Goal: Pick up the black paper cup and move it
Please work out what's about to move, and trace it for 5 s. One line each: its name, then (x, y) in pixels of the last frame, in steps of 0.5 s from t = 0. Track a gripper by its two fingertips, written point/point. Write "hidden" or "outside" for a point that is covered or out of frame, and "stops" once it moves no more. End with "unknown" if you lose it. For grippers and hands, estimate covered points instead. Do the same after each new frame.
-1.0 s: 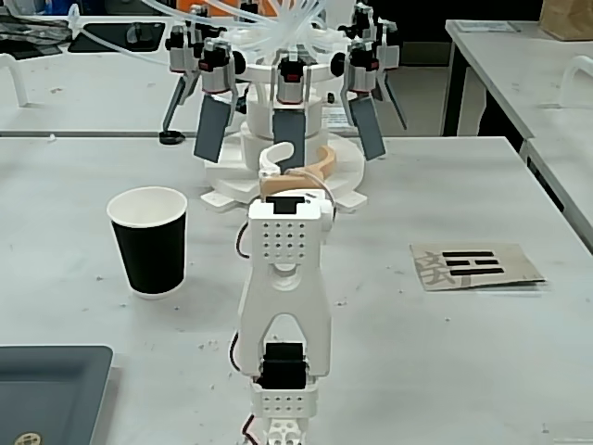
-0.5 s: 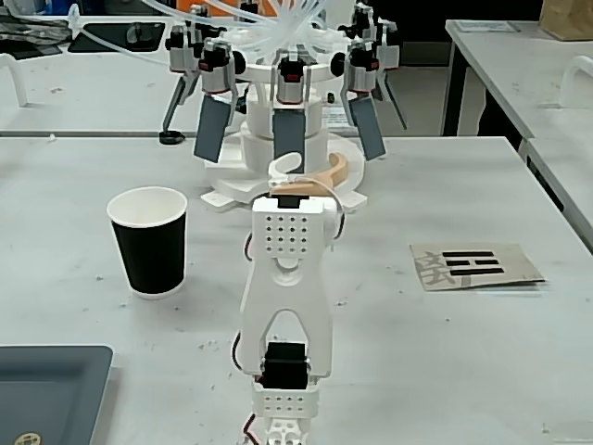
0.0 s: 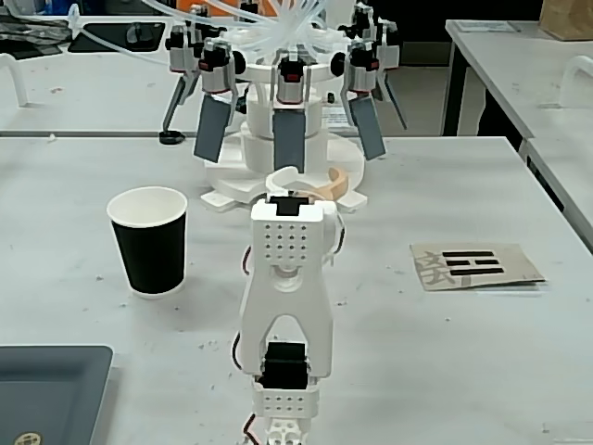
white and tan robot gripper: (294, 172)/(334, 172) (272, 185)/(332, 187) (251, 199)/(330, 202) (221, 215)/(325, 214) (173, 233)/(293, 220) (131, 248)/(253, 219) (108, 249)/(229, 215) (99, 245)/(215, 212) (94, 241)/(205, 211) (89, 237)/(195, 210) (100, 228)/(191, 208)

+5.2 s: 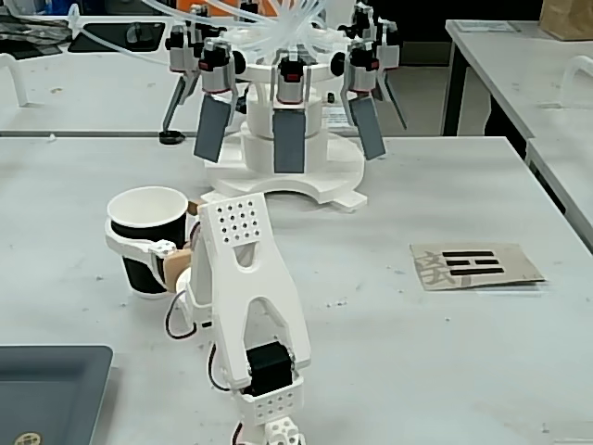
black paper cup: (149, 241) (165, 238) (171, 234) (181, 228) (193, 226) (213, 226) (231, 226) (257, 224) (280, 221) (287, 201) (294, 190)
white and tan robot gripper: (109, 222)/(192, 208) (130, 219)/(191, 210) (136, 216)/(194, 208) (146, 210)/(205, 202) (157, 208)/(218, 200) (177, 207)/(239, 200) (196, 206)/(260, 201) (223, 204)/(290, 201) (247, 201)/(314, 198) (255, 181)/(320, 179) (263, 169)/(327, 169)

